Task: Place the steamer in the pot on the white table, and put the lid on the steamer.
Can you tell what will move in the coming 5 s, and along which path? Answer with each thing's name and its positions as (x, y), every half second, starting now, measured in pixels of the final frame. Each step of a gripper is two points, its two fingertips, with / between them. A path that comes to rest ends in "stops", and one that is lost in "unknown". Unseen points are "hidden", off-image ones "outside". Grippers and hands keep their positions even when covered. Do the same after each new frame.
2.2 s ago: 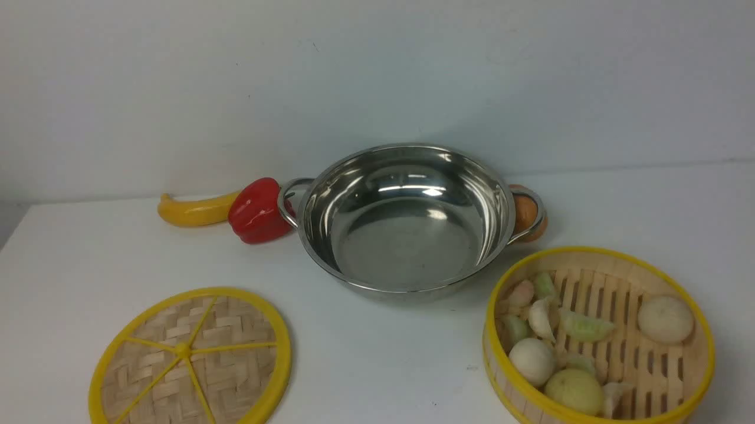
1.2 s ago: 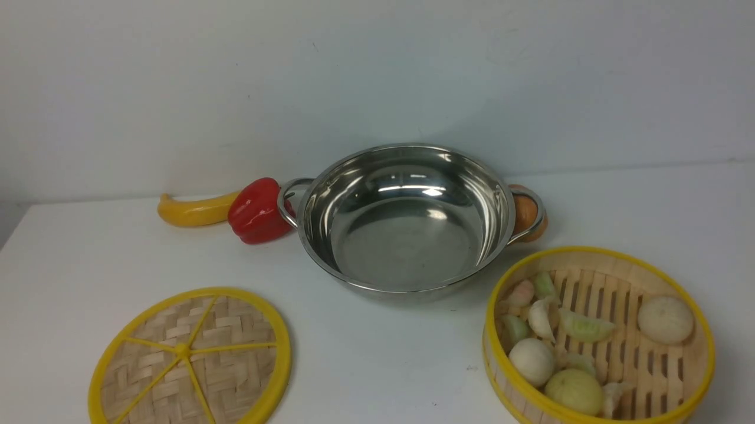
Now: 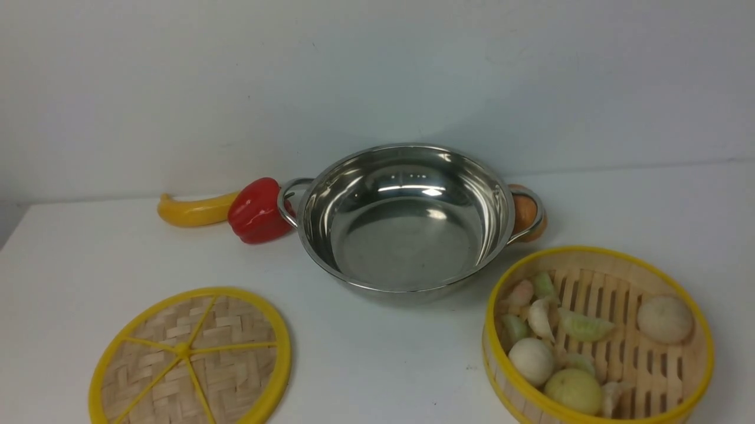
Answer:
bamboo steamer basket with dumplings: (598, 340) (598, 340) (598, 340) (626, 360) (672, 350) (591, 248) (434, 164) (407, 186) (408, 207) (405, 214) (403, 217)
robot's left gripper: outside (77, 384)/(110, 379) (111, 387)/(140, 383) (112, 386)/(141, 383) (112, 388)/(141, 385) (112, 389)/(141, 386) (112, 392)/(141, 388) (114, 393)/(143, 389) (115, 391)/(143, 388) (115, 391)/(143, 388) (116, 374)/(145, 371)
robot's right gripper: outside (723, 357)/(751, 365) (705, 350)/(731, 357) (722, 379)/(729, 379) outside (742, 212)/(748, 212) (493, 147)/(498, 147) (486, 189)/(490, 189) (478, 195)/(482, 195) (465, 199)/(480, 198) (472, 160)/(506, 155)

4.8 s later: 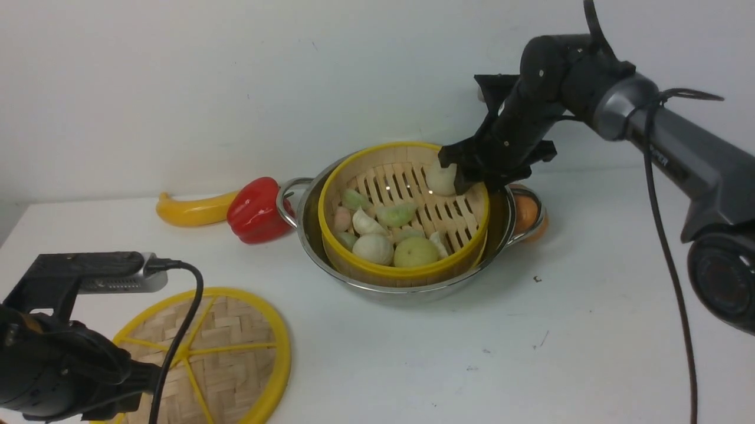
yellow-rimmed woven lid: (190, 363) (190, 363) (190, 363) (192, 363) (211, 336) (271, 211) (313, 168) (343, 180) (373, 193) (391, 197) (398, 193)
robot's left gripper: (115, 385)/(144, 382) (118, 338)/(146, 335) (140, 323)/(166, 320) (174, 341)/(197, 337) (193, 346)/(208, 344) (187, 198)/(201, 199) (394, 113)/(405, 115) (409, 118)/(421, 120) (386, 127)/(399, 130) (395, 163)/(407, 167) (406, 162)/(417, 166)
robot's right gripper: (457, 194)/(484, 192) (479, 68)/(520, 67) (645, 61)/(692, 50) outside outside outside outside outside stops

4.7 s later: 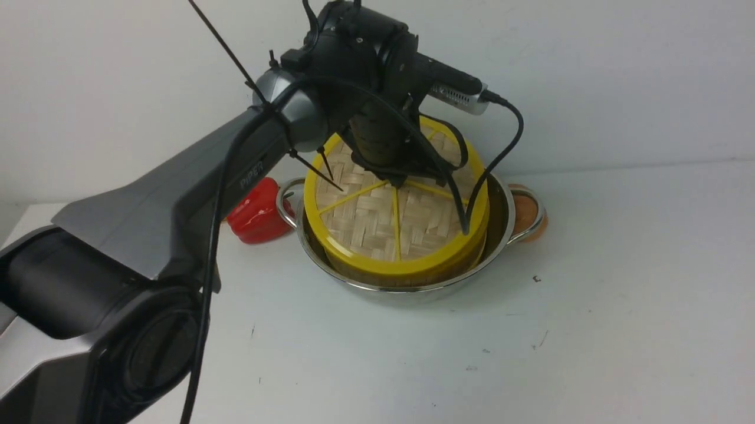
yellow-rimmed woven lid: (395, 196) (400, 192) (404, 186) (408, 179) (414, 177) (406, 184) (403, 189) (401, 194) (400, 199) stops
robot's left gripper: (400, 168)/(411, 172) (408, 159)/(419, 163) (390, 153)/(401, 158) (410, 144)/(421, 148) (414, 147)/(426, 150) (408, 149)/(420, 152) (400, 172)/(411, 176) (399, 175)/(409, 179) (405, 165)/(416, 169) (408, 176)/(418, 180) (407, 174)/(418, 179)

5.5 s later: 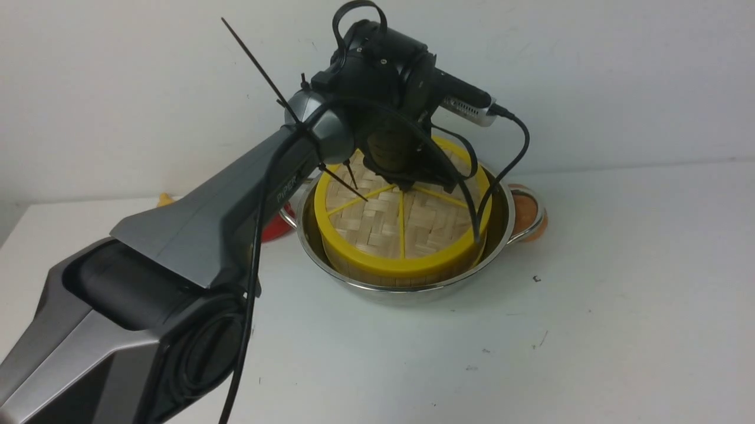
robot's left gripper: (406, 172)/(416, 177) (405, 172)/(415, 176) (405, 170)/(415, 174) (408, 170)/(418, 174) (400, 169)/(419, 177) (377, 117)/(410, 130) outside (169, 220)/(169, 220) (133, 279)/(133, 279) (50, 309)/(52, 309) outside

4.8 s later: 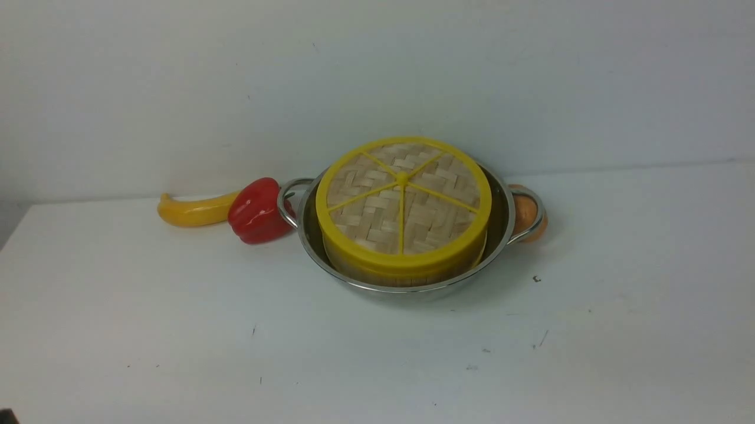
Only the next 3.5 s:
robot's left gripper: (4, 413)/(8, 413) outside outside outside stops

